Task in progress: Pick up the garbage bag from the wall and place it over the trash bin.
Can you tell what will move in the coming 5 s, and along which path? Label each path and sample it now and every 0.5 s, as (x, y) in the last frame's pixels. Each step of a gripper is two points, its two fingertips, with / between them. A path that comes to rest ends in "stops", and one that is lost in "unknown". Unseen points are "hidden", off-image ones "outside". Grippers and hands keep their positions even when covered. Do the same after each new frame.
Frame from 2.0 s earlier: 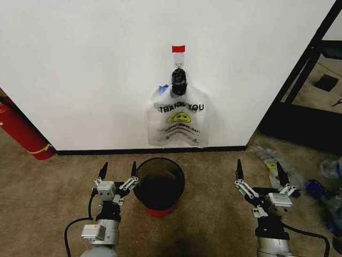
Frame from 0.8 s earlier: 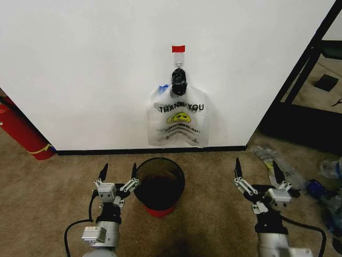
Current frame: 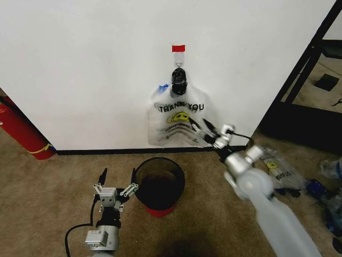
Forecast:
translucent smiley plastic bag with blue handles: (178, 115) (178, 115) (178, 115) (178, 115) (178, 115) (179, 115) (179, 114) (179, 114) (183, 115) (192, 124) (197, 131)
robot's left gripper: (108, 169)/(134, 169) (105, 169)/(131, 168) (102, 166)/(128, 165) (101, 165)/(127, 164) (101, 165)/(127, 164) (100, 165)/(127, 163) (99, 164)/(126, 162) (101, 164)/(128, 162) (103, 163)/(130, 162) (105, 162)/(131, 161) (105, 161)/(132, 160)
robot's right gripper: (206, 121)/(194, 120) (188, 102)/(176, 99) (182, 96)/(170, 92) (179, 89)/(168, 86) (179, 88)/(173, 86) (177, 88)/(177, 88) (180, 89)/(180, 89) (184, 105)/(184, 105) (190, 130)/(190, 130) (195, 151)/(195, 151) (201, 167)/(201, 167)

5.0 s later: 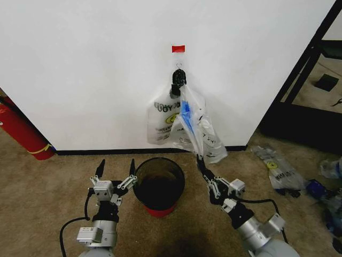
translucent smiley plastic bag with blue handles: (197, 131) (197, 133) (195, 136) (191, 140) (194, 144) (197, 138) (203, 130) stops
robot's left gripper: (105, 161)/(132, 160) (107, 160)/(133, 159) (107, 160)/(133, 159) (107, 159)/(133, 158) (108, 159)/(134, 158) (113, 157)/(138, 157) (136, 148)/(158, 149) (160, 145)/(181, 147) (179, 142)/(199, 146) (195, 145)/(213, 145) (200, 142)/(207, 143)
robot's right gripper: (201, 168)/(201, 168) (209, 182)/(208, 182) (205, 195)/(205, 195) (202, 208)/(202, 208) (206, 213)/(206, 213) (215, 195)/(215, 195) (247, 163)/(247, 163) (236, 160)/(236, 160) stops

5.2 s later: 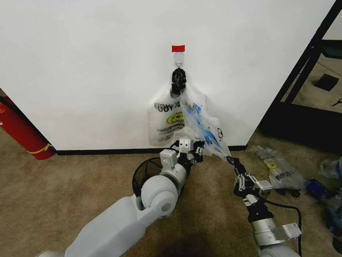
translucent smiley plastic bag with blue handles: (201, 130) (192, 130) (190, 131) (188, 133) (185, 133) (183, 133) (185, 131) (192, 127) (199, 125) (208, 127) (213, 128)
robot's left gripper: (201, 142)/(204, 143) (196, 139)/(196, 139) (192, 142)/(192, 142) (198, 141)/(198, 141) (192, 141)/(193, 141) (192, 140)/(192, 140) (188, 139)/(188, 139) (176, 134)/(178, 134) (161, 125)/(175, 128) (201, 124)/(224, 138) (201, 124)/(219, 136)
robot's right gripper: (235, 161)/(235, 161) (235, 163)/(231, 164) (242, 151)/(226, 155) (243, 137)/(223, 148) (218, 129)/(202, 144) (205, 133)/(195, 144) (198, 133)/(195, 135) (210, 125)/(210, 125) (217, 124)/(217, 124) (230, 128)/(230, 128) (236, 127)/(236, 127)

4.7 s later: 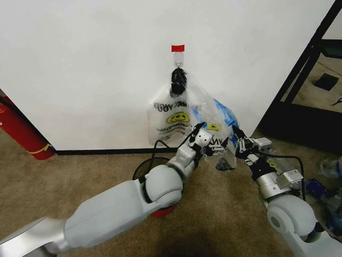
translucent smiley plastic bag with blue handles: (213, 127) (213, 128) (213, 128) (213, 122) (191, 126) (185, 130) (179, 134) (168, 139) (165, 149) (162, 160) (160, 168)
robot's left gripper: (204, 123)/(225, 137) (194, 125)/(209, 134) (197, 130)/(201, 133) (195, 122)/(195, 122) (152, 120)/(152, 120) (140, 143)/(140, 143) (139, 128)/(139, 128) (122, 129)/(122, 129) (116, 137)/(116, 137) (117, 156)/(117, 156) (123, 162)/(123, 162)
robot's right gripper: (234, 127)/(234, 127) (237, 126)/(237, 126) (238, 125)/(238, 125) (243, 125)/(243, 125) (243, 132)/(243, 132) (231, 147)/(231, 147) (234, 129)/(234, 129) (215, 127)/(215, 127) (193, 141)/(193, 141) (190, 158)/(190, 158) (200, 152)/(200, 152)

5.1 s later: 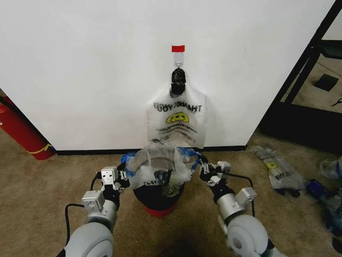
translucent smiley plastic bag with blue handles: (160, 167) (157, 173) (157, 182) (157, 185) (158, 189) (161, 192) (163, 191) (162, 189) stops
robot's left gripper: (124, 162)/(124, 162) (117, 179)/(117, 179) (115, 191)/(115, 191) (115, 195)/(115, 195) (112, 203)/(113, 203) (119, 201)/(119, 201) (125, 193)/(125, 193) (124, 194)/(124, 194) (116, 193)/(125, 195) (113, 193)/(135, 200) (113, 172)/(138, 178)
robot's right gripper: (199, 153)/(199, 153) (191, 167)/(191, 167) (199, 186)/(198, 186) (195, 192)/(195, 192) (195, 197)/(195, 197) (200, 194)/(200, 194) (199, 191)/(199, 191) (194, 186)/(194, 186) (205, 186)/(197, 187) (219, 184)/(200, 189) (230, 178)/(209, 184)

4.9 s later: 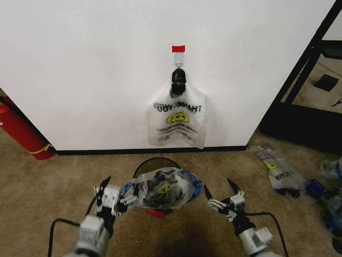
translucent smiley plastic bag with blue handles: (161, 188) (161, 188) (161, 188) (161, 188) (164, 179) (156, 180) (162, 178) (164, 178) stops
red and black trash bin: (159, 186) (159, 186) (159, 186) (158, 186) (159, 177) (152, 179) (154, 179) (157, 179) stops
robot's left gripper: (111, 181)/(136, 188) (124, 166)/(146, 173) (139, 152)/(154, 159) (144, 158)/(150, 162) (146, 159)/(147, 159) (128, 165)/(128, 165) (132, 174)/(133, 174) (134, 174)/(134, 174) (131, 170)/(140, 166) (122, 152)/(144, 153) (124, 152)/(147, 154)
robot's right gripper: (224, 181)/(204, 187) (243, 163)/(219, 170) (273, 177)/(245, 183) (272, 169)/(245, 173) (274, 170)/(247, 173) (261, 169)/(235, 169) (255, 173)/(230, 171) (250, 176)/(226, 174) (251, 174)/(227, 172) (235, 165)/(214, 166) (198, 166)/(178, 167)

